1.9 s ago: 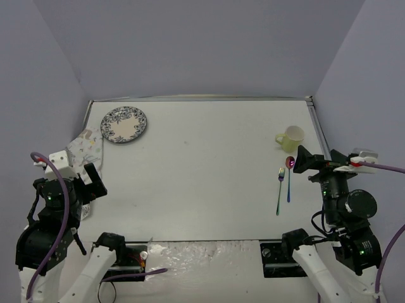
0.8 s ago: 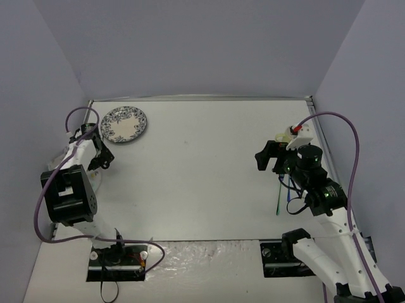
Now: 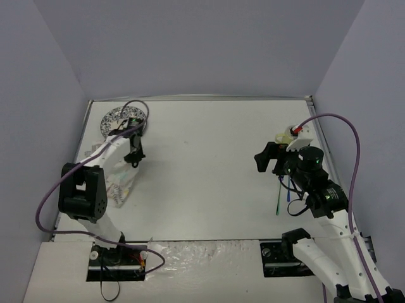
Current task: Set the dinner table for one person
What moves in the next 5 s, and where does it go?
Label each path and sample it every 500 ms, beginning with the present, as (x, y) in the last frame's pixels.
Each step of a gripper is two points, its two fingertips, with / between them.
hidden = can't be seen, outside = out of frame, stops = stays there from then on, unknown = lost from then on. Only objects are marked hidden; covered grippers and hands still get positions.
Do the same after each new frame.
animal print cloth placemat: (113, 172) (168, 170) (183, 169) (183, 169) (183, 169) (182, 169) (190, 174) stops
robot's left gripper: (134, 162)/(135, 162) (178, 160)/(195, 162) (153, 154)/(175, 152) (132, 185)/(150, 178) (129, 188)/(146, 180) (139, 179)/(140, 179) (151, 195)/(152, 195) (152, 202)/(153, 202) (152, 202)/(153, 202) (152, 202)/(153, 202) (149, 193)/(150, 193)
robot's right gripper: (255, 157)/(279, 156) (246, 158)/(269, 157) (224, 158)/(243, 156) (191, 156)/(206, 148) (177, 156)/(190, 147) (170, 152)/(183, 143) (167, 149)/(180, 142) (162, 161)/(174, 153) (159, 164)/(170, 156) (166, 158)/(168, 157) (178, 145)/(179, 144)

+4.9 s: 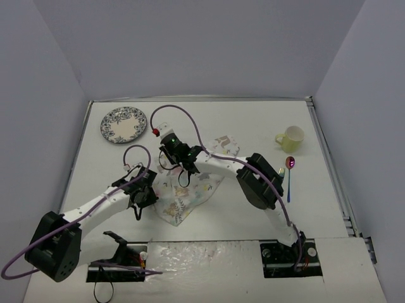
animal print cloth placemat: (192, 179) (192, 153) (192, 140) (201, 154) (208, 167) (204, 166) (201, 162) (200, 160) (200, 160) (200, 160) (201, 165)
robot's left gripper: (151, 200)/(151, 200) (136, 177)/(137, 176) (119, 139)/(120, 139) (117, 151)/(118, 150) (137, 172)/(138, 172) (139, 172)/(140, 172) (131, 150)/(139, 145) (117, 149)/(137, 141) (89, 167)/(113, 156) (82, 174)/(105, 161) (82, 174)/(105, 161)
robot's right gripper: (173, 152)/(174, 151) (228, 116)/(230, 115) (264, 104)/(265, 104) (290, 94)/(291, 94) (261, 96)/(262, 96) (233, 118)/(234, 118) (221, 106)/(227, 103) (215, 120)/(233, 113) (170, 204)/(178, 188) (162, 215)/(167, 203) (171, 212)/(172, 211)

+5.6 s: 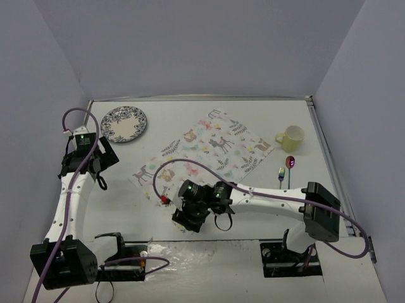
blue floral plate: (123, 124) (123, 124) (123, 124) (123, 124) (123, 124) (123, 124) (123, 124) (123, 124) (124, 124) (128, 123) (138, 128)
robot's left gripper: (88, 173)/(110, 160) (123, 173)/(144, 164) (136, 179)/(155, 170) (137, 173)/(156, 163) (135, 155)/(154, 144) (99, 159)/(114, 142) (104, 157)/(115, 140) (108, 143)/(114, 128) (110, 137)/(114, 126) (114, 135)/(114, 134) (121, 137)/(121, 136)
robot's right gripper: (188, 227)/(192, 214) (227, 139)/(241, 135) (232, 131)/(245, 130) (234, 125)/(247, 124) (234, 111)/(249, 110) (256, 93)/(280, 95) (263, 124)/(286, 127) (253, 134)/(275, 133) (253, 136)/(275, 134) (254, 139)/(277, 137) (255, 140)/(278, 137)

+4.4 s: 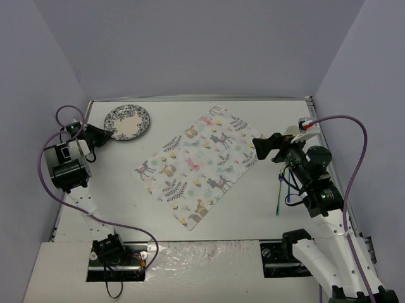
blue floral plate: (127, 122) (132, 127) (173, 130) (200, 140) (208, 150) (208, 155) stops
robot's left gripper: (113, 135)/(114, 134) (119, 138)/(119, 137) (150, 133)/(150, 132) (186, 141)/(186, 141) (189, 152)/(190, 152) (189, 159)/(189, 159) (186, 162)/(193, 154) (165, 154)/(182, 145) (126, 142)/(150, 140) (120, 152)/(144, 150) (121, 152)/(145, 151)
robot's right gripper: (254, 139)/(277, 137) (255, 140)/(278, 137) (255, 141)/(277, 138) (256, 142)/(278, 139) (255, 144)/(278, 141) (256, 145)/(278, 141) (259, 146)/(282, 144) (271, 143)/(294, 154) (269, 132)/(287, 147) (271, 129)/(283, 145) (275, 131)/(284, 144)

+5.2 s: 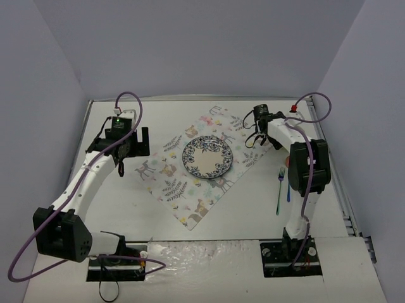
yellow-green mug: (291, 139) (291, 139) (291, 139) (286, 134) (270, 122) (238, 100) (220, 104) (219, 108) stops
robot's right gripper: (277, 132)/(285, 145) (282, 137)/(285, 141) (284, 142)/(286, 144) (284, 145)/(287, 147) (273, 132)/(276, 132) (242, 107)/(244, 106) (227, 108)/(229, 106) (226, 113)/(227, 112) (226, 114)/(227, 112) (226, 114)/(229, 111) (227, 117)/(240, 107)

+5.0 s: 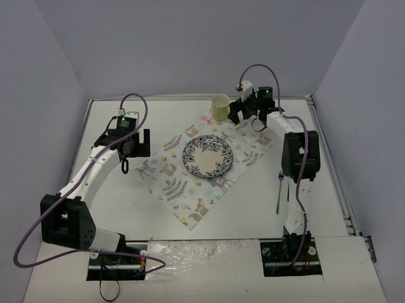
iridescent spoon: (289, 176) (289, 176) (289, 176) (289, 176) (289, 176) (289, 176) (290, 175) (291, 163) (259, 138) (243, 135) (240, 138)
robot's right gripper: (229, 117)/(242, 107) (264, 119)/(286, 122) (270, 171)/(291, 180) (276, 178)/(294, 188) (290, 175)/(299, 180) (289, 173)/(295, 177) (292, 171)/(293, 172) (296, 163)/(297, 164) (255, 124)/(256, 123) (237, 133)/(238, 133) (235, 136)/(236, 135)

